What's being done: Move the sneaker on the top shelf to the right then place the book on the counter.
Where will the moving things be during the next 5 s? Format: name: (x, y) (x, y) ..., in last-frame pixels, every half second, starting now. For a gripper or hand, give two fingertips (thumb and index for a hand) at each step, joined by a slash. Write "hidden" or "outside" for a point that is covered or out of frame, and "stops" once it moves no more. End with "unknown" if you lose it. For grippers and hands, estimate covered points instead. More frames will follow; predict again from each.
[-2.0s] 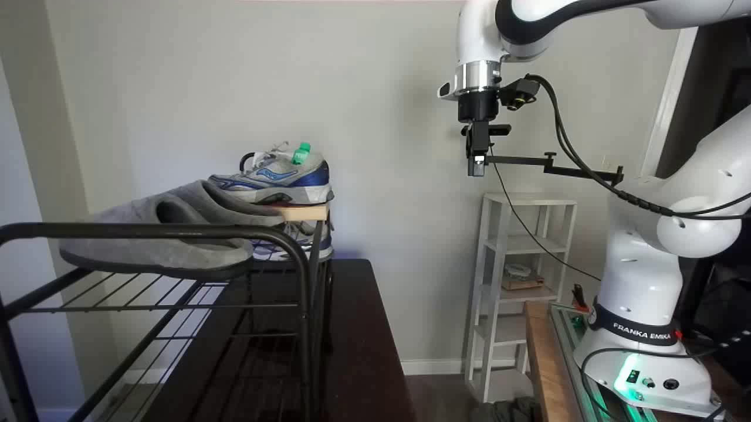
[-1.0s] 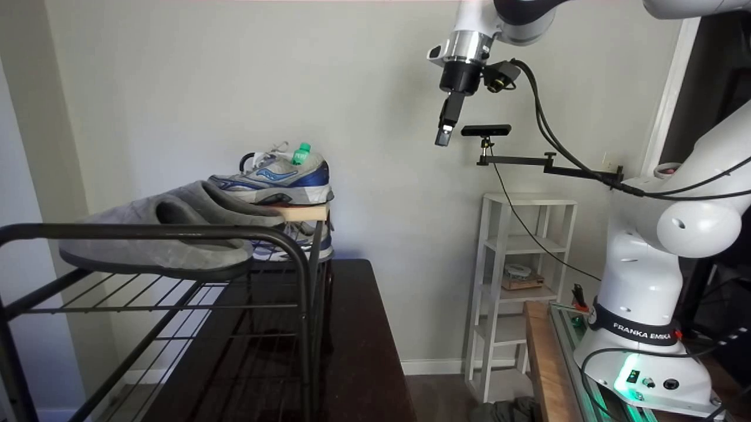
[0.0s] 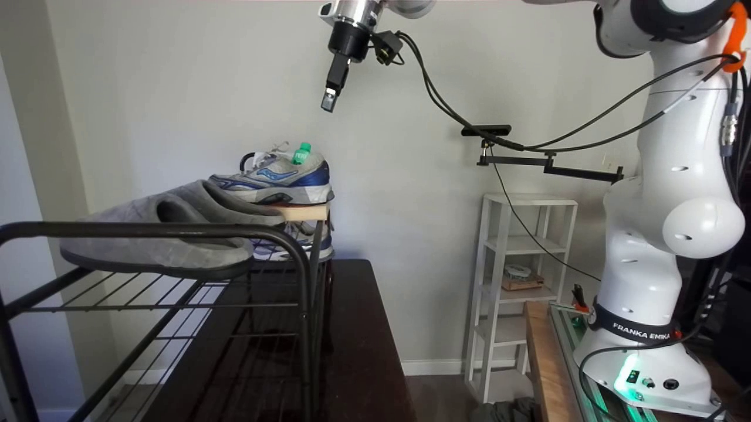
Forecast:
grey and blue sneaker: (277, 182) (277, 182) (277, 182) (277, 182) (277, 181) (282, 169) (305, 134) (339, 109) (350, 115) (334, 125) (303, 140)
small green bottle: (300, 156) (300, 156) (300, 156) (302, 155) (304, 154) (310, 143) (332, 108) (364, 85) (374, 94) (358, 106) (327, 123)
gripper: (328, 111)/(326, 110) (293, 128)/(290, 125) (283, 153)/(275, 152) (289, 165)/(280, 167) (292, 173)/(286, 176) (294, 173)/(292, 174) (315, 116)/(313, 116) (357, 98)/(358, 98) (373, 105)/(375, 105) (351, 119)/(352, 120) (318, 136)/(318, 137)

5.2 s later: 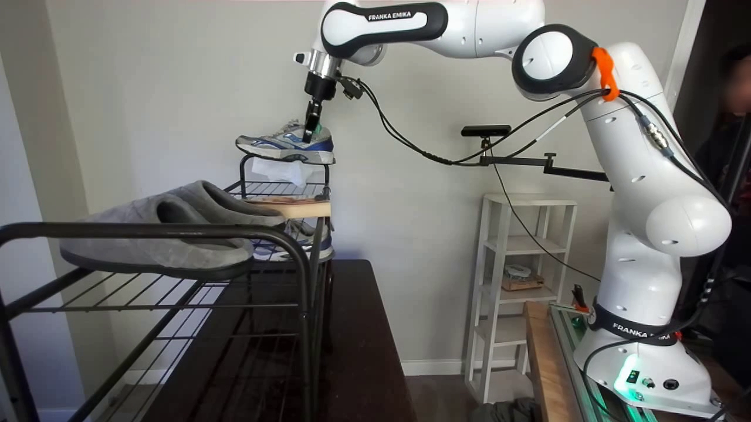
grey and blue sneaker: (290, 145) (283, 155) (282, 165) (280, 175) stops
small green bottle: (315, 130) (307, 139) (304, 148) (303, 157) stops
human hand: outside outside outside outside outside outside outside (679, 141)/(685, 149) (684, 150)/(691, 159) (690, 162)/(697, 171) (694, 167)/(701, 175)
gripper: (307, 140)/(307, 142) (296, 151)/(296, 152) (292, 162)/(291, 163) (296, 156)/(293, 163) (306, 116)/(301, 125) (321, 113)/(320, 108) (325, 158)/(323, 149) (326, 168)/(323, 161) (322, 179)/(330, 173) (307, 194)/(312, 189) (291, 209)/(291, 202)

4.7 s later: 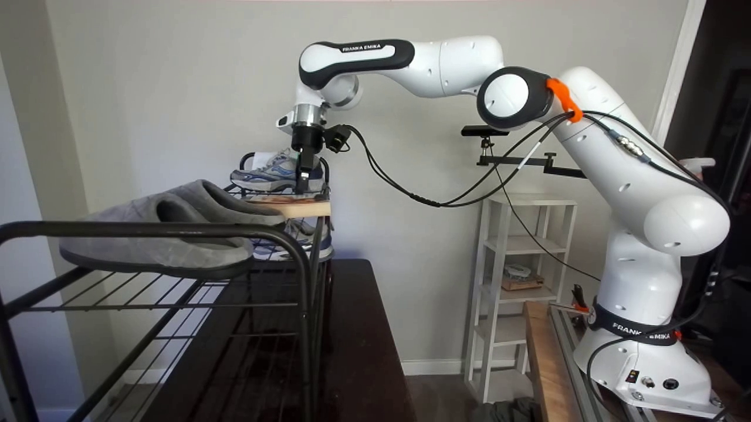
paperback book: (285, 206) (284, 206) (282, 204) (288, 200) (328, 186) (368, 173) (397, 187) (392, 221) (372, 242) (363, 251) (376, 261)
human hand: (692, 166)/(699, 175) (692, 166)/(700, 174) (686, 162)/(696, 171) (681, 156)/(694, 165) (684, 146)/(698, 154) (687, 136)/(701, 143) (701, 144)/(715, 152) (712, 160)/(724, 168) (715, 158)/(725, 165) (717, 151)/(726, 157) outside
gripper: (301, 197)/(304, 192) (291, 212)/(289, 205) (289, 212)/(285, 202) (289, 197)/(288, 191) (299, 191)/(297, 184) (359, 151)/(359, 144) (385, 172)/(387, 166) (387, 209)/(389, 205) (364, 227)/(364, 225) (353, 236)/(352, 233) (358, 245)/(357, 240)

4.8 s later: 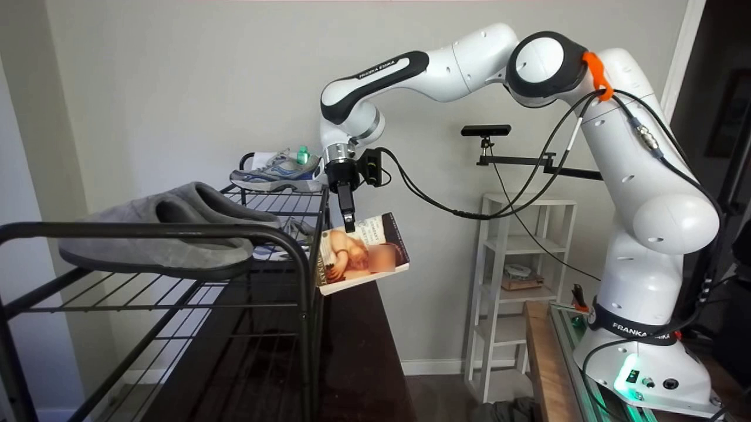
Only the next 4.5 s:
paperback book: (363, 253) (396, 272) (416, 286) (395, 293) (371, 310) (366, 327) (361, 344) (361, 346) (361, 358) (361, 360)
gripper: (353, 238)/(352, 234) (386, 262)/(385, 257) (414, 268)/(414, 262) (385, 273)/(386, 269) (369, 294)/(370, 291) (371, 318)/(372, 316) (359, 324)/(359, 323) (360, 321)/(358, 322) (367, 314)/(362, 323) (386, 301)/(387, 310)

